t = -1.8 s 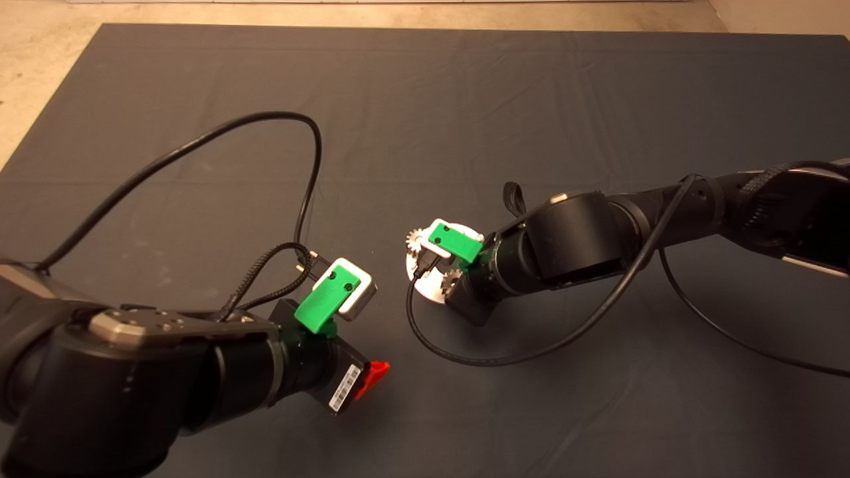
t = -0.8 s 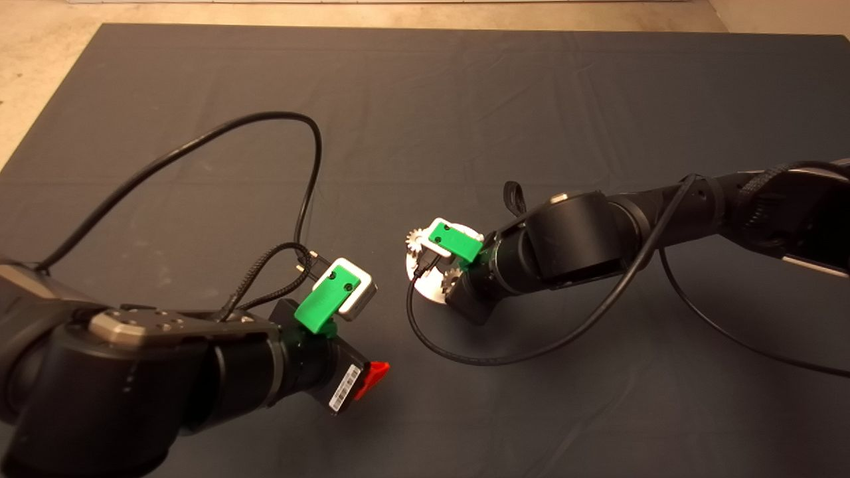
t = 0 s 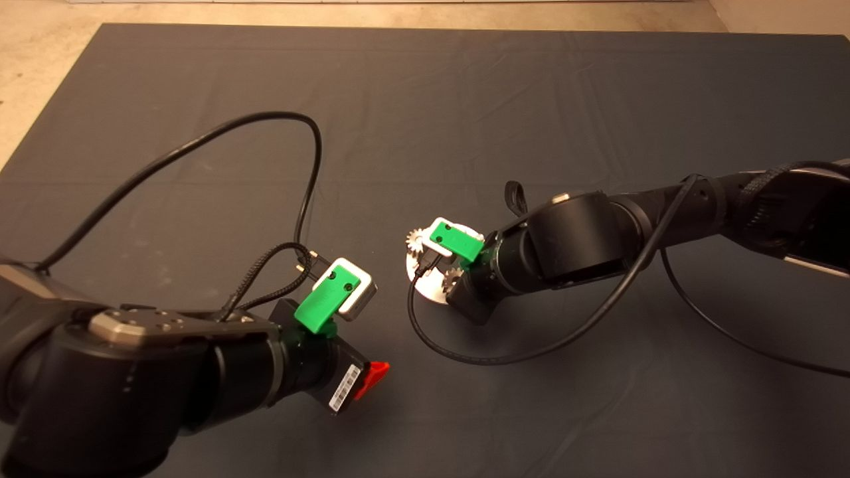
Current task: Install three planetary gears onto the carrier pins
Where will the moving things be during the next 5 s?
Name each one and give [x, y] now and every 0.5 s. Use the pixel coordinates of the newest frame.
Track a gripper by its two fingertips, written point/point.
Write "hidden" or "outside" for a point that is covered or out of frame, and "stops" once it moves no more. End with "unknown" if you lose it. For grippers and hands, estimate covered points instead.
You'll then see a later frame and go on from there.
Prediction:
robot's right gripper: [454, 294]/[466, 278] [457, 293]/[469, 277] [457, 294]/[468, 277] [455, 296]/[466, 279] [454, 297]/[466, 280] [455, 304]/[466, 287] [455, 305]/[465, 287] [454, 305]/[466, 287] [450, 309]/[467, 284] [444, 316]/[467, 282] [454, 281]/[490, 237]

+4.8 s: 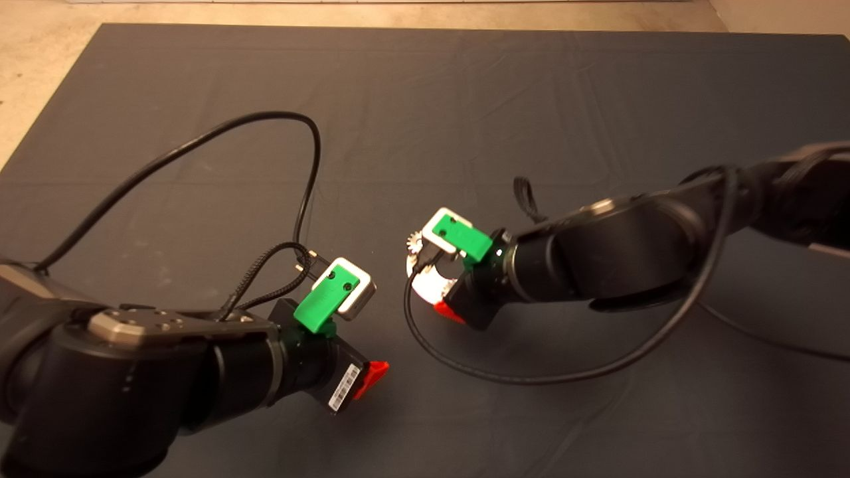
robot's right gripper: [439, 296]/[469, 259] [514, 267]/[556, 226] [556, 277]/[603, 236] [591, 297]/[640, 263] [602, 286]/[653, 260] [583, 266]/[631, 247] [573, 269]/[618, 249] [571, 272]/[616, 250] [579, 262]/[626, 243] [575, 256]/[620, 238] [558, 249]/[602, 232]

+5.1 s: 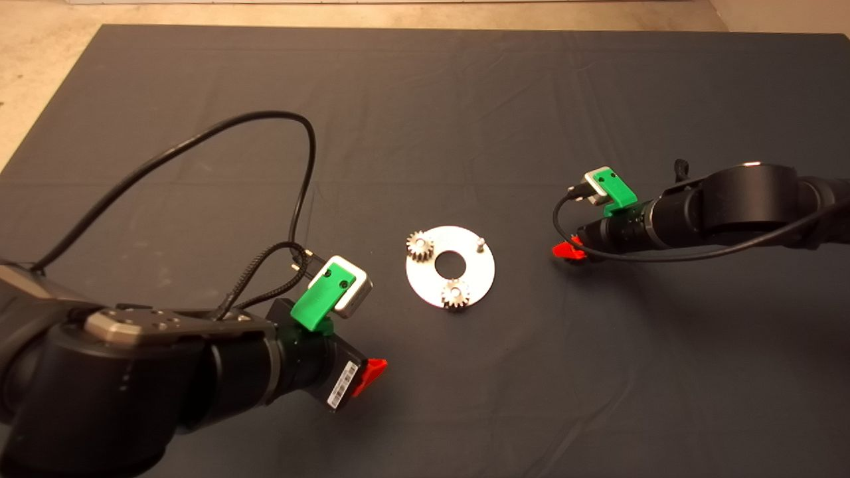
small metal gear: [576, 247] [576, 247] [576, 247] [576, 247] [576, 247] [576, 247] [576, 247] [576, 247] [576, 247] [552, 241] [529, 236]
robot's right gripper: [557, 249]/[601, 232] [553, 260]/[596, 243] [553, 263]/[594, 245] [559, 262]/[594, 247] [565, 259]/[595, 246] [569, 257]/[592, 247] [571, 256]/[589, 248] [572, 256]/[589, 249] [572, 256]/[588, 249] [571, 262]/[585, 255] [553, 258]/[568, 250]

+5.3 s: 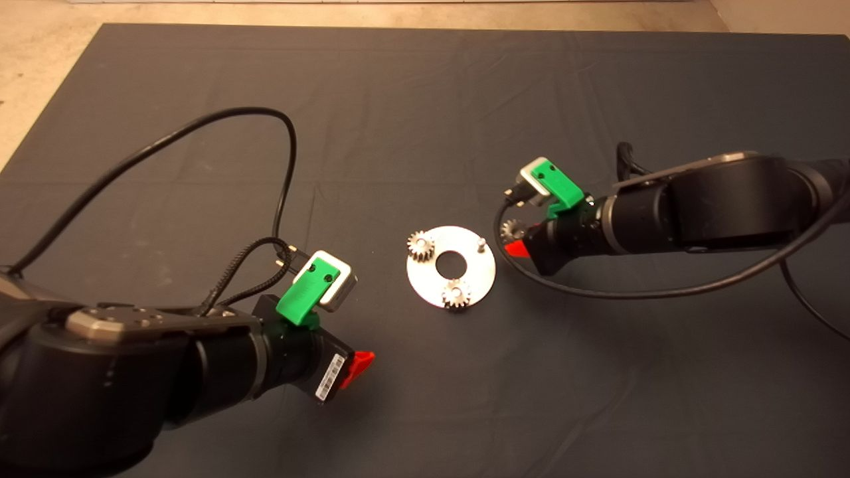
small metal gear: [513, 232] [504, 234] [497, 235] [497, 231] [488, 235] stops
robot's right gripper: [512, 246]/[526, 235] [490, 245]/[505, 234] [496, 248]/[511, 237] [497, 240]/[511, 230] [485, 246]/[498, 236] [485, 245]/[499, 235] [480, 251]/[493, 241] [479, 248]/[492, 238] [481, 247]/[494, 238] stops

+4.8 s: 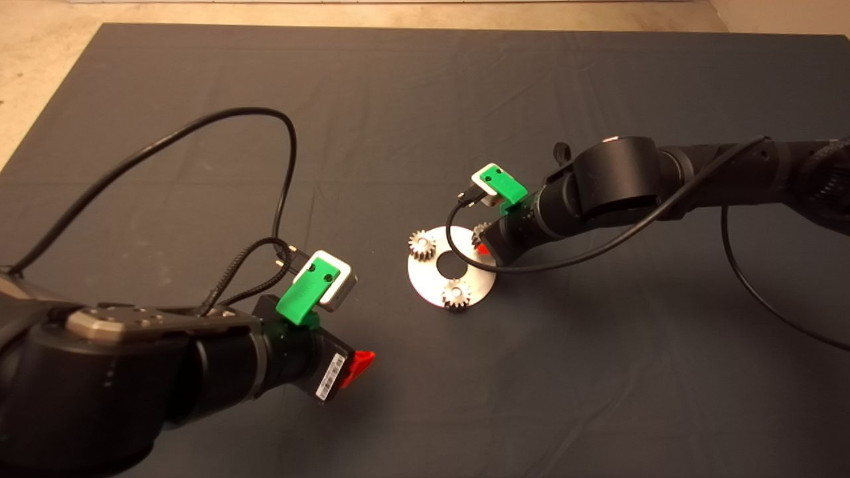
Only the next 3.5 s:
robot's right gripper: [487, 247]/[500, 237] [486, 247]/[500, 237] [486, 253]/[499, 244] [486, 254]/[500, 244] [485, 255]/[501, 242] [483, 257]/[505, 240] [480, 275]/[507, 251] [603, 291]/[635, 267]

